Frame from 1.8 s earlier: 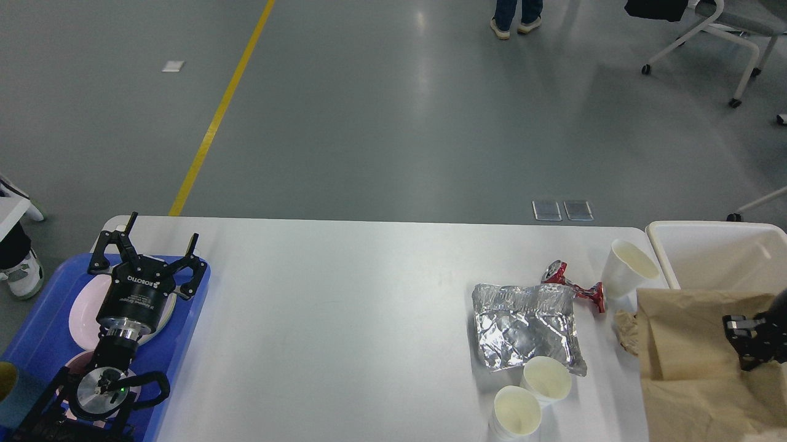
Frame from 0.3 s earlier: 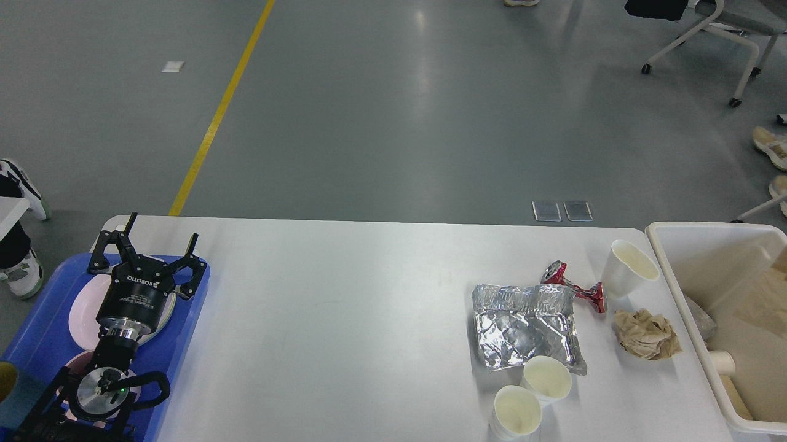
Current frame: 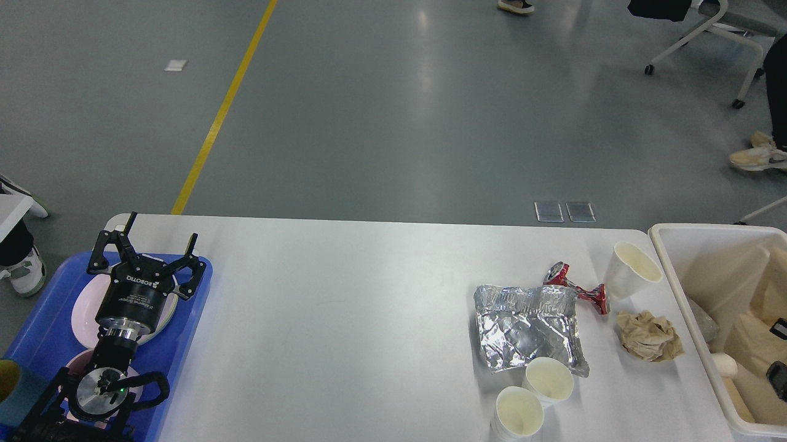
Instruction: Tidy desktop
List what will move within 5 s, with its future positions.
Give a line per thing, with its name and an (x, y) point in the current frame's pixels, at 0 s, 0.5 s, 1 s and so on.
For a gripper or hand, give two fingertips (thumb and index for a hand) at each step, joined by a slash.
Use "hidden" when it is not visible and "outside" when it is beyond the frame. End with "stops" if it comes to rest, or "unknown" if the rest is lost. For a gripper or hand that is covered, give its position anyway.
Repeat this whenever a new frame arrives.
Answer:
brown paper bag: (765, 344) (758, 339) (743, 343) (745, 367) (751, 374) stops
robot's right gripper: outside (782, 370)/(782, 370) (740, 344)/outside (766, 273)/outside (654, 205)/(722, 219) (574, 275)/(651, 285) (572, 278)/(644, 288) (560, 354)/(621, 359) (554, 374)/(608, 382) (571, 392)/(571, 392) (573, 391)/(573, 391)

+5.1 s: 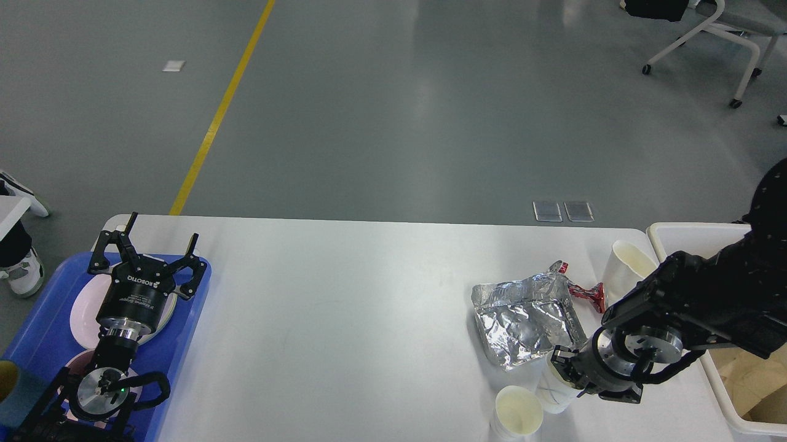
white paper cup: (559, 384) (595, 313) (659, 238) (745, 216) (782, 257) (784, 310) (774, 361) (762, 388) (751, 414) stops
robot's right gripper: (575, 392)/(575, 392) (612, 326)/(612, 326) (656, 246)/(656, 246) outside outside outside outside (745, 347)/outside (741, 285)/outside (645, 254)/(711, 270) (582, 298)/(654, 308)

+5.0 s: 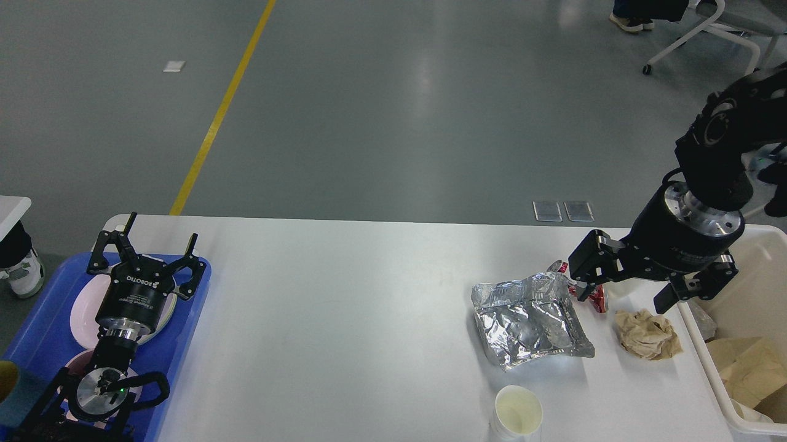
white paper cup: (515, 415) (515, 415) (515, 415) (515, 415) (515, 415) (515, 415) (517, 415) (523, 416) (527, 406) (620, 341) (720, 273)
robot's right gripper: (582, 299)/(654, 308) (543, 297)/(612, 301) (540, 308)/(610, 311) (504, 379)/(573, 377) (509, 418)/(563, 411) (516, 406)/(566, 402) (540, 422)/(547, 422) (539, 420)/(539, 420) (544, 414)/(544, 414) (589, 307)/(589, 307) (719, 230)/(719, 230)

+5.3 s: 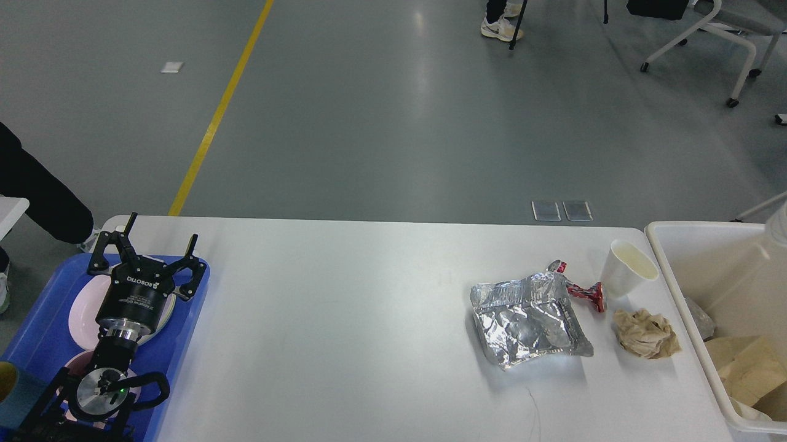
white paper cup: (782, 231) (779, 307) hidden hidden (775, 404) stops
robot's right gripper: outside outside (759, 371)/(770, 379) (762, 345)/outside (752, 288)/outside (663, 240)/(729, 254) (595, 270)/(673, 268) (591, 241)/(667, 243) (617, 201)/(690, 209) (637, 226)/(695, 242) (640, 260)/(691, 282)

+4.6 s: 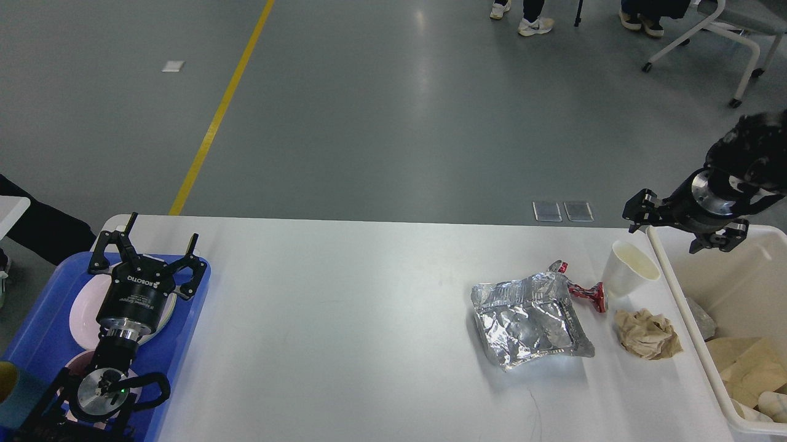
robot's right gripper: (632, 236)/(686, 255) (640, 261)/(691, 282) (638, 275)/(675, 294) (654, 291)/(654, 291) (653, 286)/(653, 286) (632, 255)/(677, 282) (642, 244)/(701, 263) (614, 239)/(691, 248) (613, 246)/(693, 254) (634, 291)/(702, 306) (652, 326)/(709, 345)

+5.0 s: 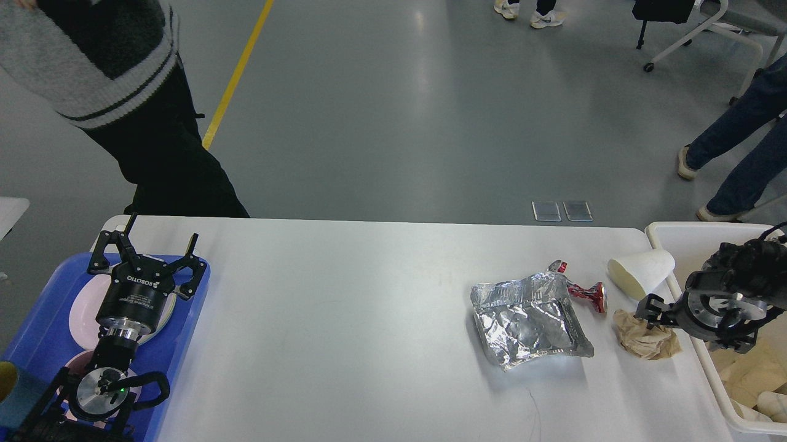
white paper cup: (642, 275) (642, 275) (642, 275) (642, 275) (642, 275) (642, 275) (642, 275) (642, 275) (640, 293) (635, 335) (633, 355)
crumpled brown paper ball: (647, 335) (641, 335) (635, 337) (642, 329) (678, 283) (664, 265) (739, 276) (760, 317) (748, 339) hidden hidden
hand on the left: outside outside outside outside outside outside outside outside (644, 38)/(648, 57) (554, 64)/(554, 79) (441, 99)/(440, 112)
hand on the right: outside outside outside outside outside outside outside (542, 90)/(532, 103) (641, 217)/(642, 227) (645, 254)/(644, 262) (584, 193)/(587, 199)
robot's right gripper: (652, 325)/(709, 344) (631, 326)/(683, 345) (643, 343)/(643, 343) (651, 334)/(651, 334) (693, 290)/(693, 290) (673, 261)/(673, 261) (766, 275)/(766, 275) (773, 319)/(773, 319) (754, 361)/(754, 361) (746, 337)/outside (750, 323)/outside

